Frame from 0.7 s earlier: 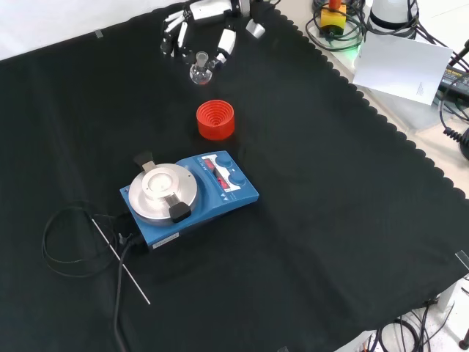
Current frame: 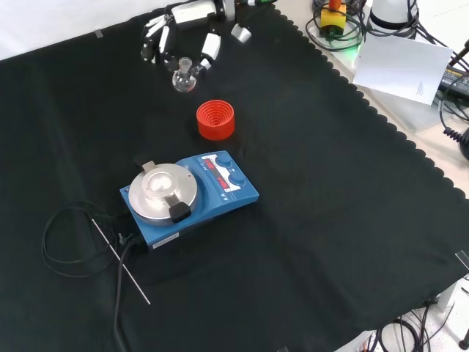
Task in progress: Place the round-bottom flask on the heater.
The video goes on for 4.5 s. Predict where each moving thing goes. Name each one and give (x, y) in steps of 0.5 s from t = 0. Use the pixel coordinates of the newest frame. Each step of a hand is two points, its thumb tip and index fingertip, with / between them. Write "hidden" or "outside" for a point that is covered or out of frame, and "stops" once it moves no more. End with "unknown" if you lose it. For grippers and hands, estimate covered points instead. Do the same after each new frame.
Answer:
clear round-bottom flask: (184, 77) (171, 103) (158, 130) (159, 147) (160, 163) (160, 177) stops
five-fingered robot hand: (193, 72)/(174, 67) (181, 99)/(160, 95) (168, 125)/(147, 123) (169, 142)/(148, 140) (171, 158)/(150, 158) (172, 172)/(150, 172) (169, 172)/(148, 172) (168, 167)/(141, 167) (169, 156)/(128, 154) (170, 150)/(121, 147)

